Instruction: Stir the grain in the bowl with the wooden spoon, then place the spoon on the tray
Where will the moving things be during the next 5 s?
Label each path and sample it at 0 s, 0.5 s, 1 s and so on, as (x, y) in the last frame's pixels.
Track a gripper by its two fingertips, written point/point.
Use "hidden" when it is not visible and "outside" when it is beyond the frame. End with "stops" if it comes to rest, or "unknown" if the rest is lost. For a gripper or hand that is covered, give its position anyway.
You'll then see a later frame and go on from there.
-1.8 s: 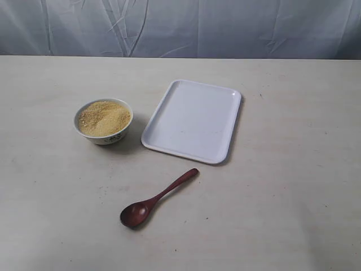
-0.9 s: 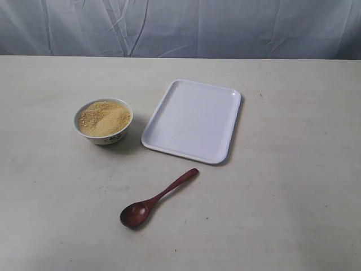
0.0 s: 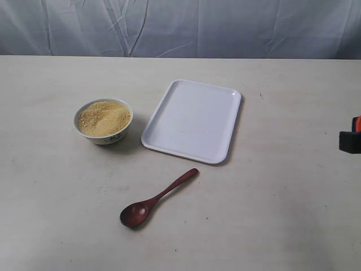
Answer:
dark red wooden spoon: (156, 199) (156, 199) (156, 199) (156, 199) (156, 199) (156, 199) (154, 196) (142, 174) (125, 139) (119, 121) (115, 107)
robot's right gripper: (359, 122)/(360, 122) (268, 143)/(268, 143) (185, 163)/(185, 163) (182, 176)/(176, 164) (180, 180)/(174, 169) (179, 187)/(170, 168) (180, 190)/(171, 172) (177, 186)/(174, 180) (150, 98)/(148, 91) (149, 104)/(147, 98) (134, 101)/(132, 95)

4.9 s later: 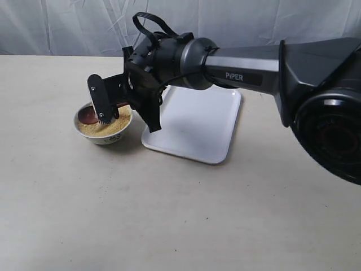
dark red wooden spoon: (115, 106) (115, 111) (115, 113) (116, 113) (116, 113) (116, 113) (116, 113) (116, 113) (116, 113) (117, 109) (118, 88)
robot's right gripper: (137, 103)/(135, 97) (135, 105)/(133, 98) (138, 112)/(134, 93) (131, 80)/(146, 66) (122, 67)/(144, 68) (130, 70)/(145, 83) (143, 85)/(150, 101) (143, 102)/(150, 117) (139, 96)/(146, 110) (146, 97)/(147, 100) (145, 76)/(147, 79)

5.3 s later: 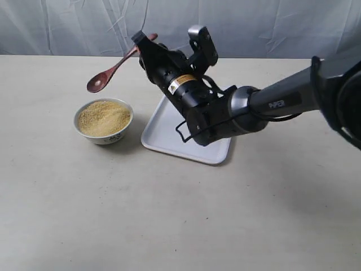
dark red wooden spoon: (118, 66) (119, 81) (119, 91) (112, 83) (116, 90) (114, 93) (103, 92) (104, 90) (116, 90) (110, 94) (105, 88)
robot's right gripper: (142, 44)/(144, 47) (121, 48)/(125, 48) (120, 71)/(124, 71) (114, 63)/(118, 63) (122, 64)/(126, 64) (114, 75)/(118, 74) (103, 54)/(108, 53) (102, 76)/(106, 75) (114, 66)/(119, 65) (110, 74)/(114, 73) (103, 55)/(108, 55)

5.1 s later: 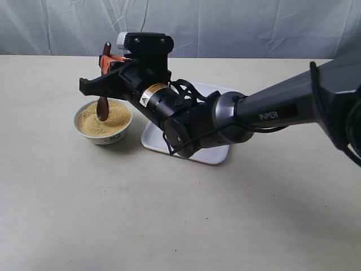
dark red wooden spoon: (104, 86) (115, 88) (116, 93) (108, 90) (139, 85) (214, 83) (222, 85) (201, 82) (186, 115) (188, 124) (187, 125)
robot's right gripper: (104, 61)/(108, 61) (115, 62)/(119, 62) (118, 69)/(122, 69) (109, 58)/(114, 57) (121, 34)/(125, 34) (231, 51)/(234, 52) (213, 54)/(217, 53) (204, 40)/(207, 41) (193, 86)/(196, 89) (202, 95)/(213, 101) (225, 73)/(230, 74)

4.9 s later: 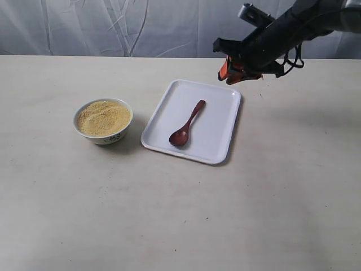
robot's right gripper: (218, 76)/(229, 79) (251, 62)/(252, 62) (314, 97)/(315, 96) outside outside outside outside outside outside stops

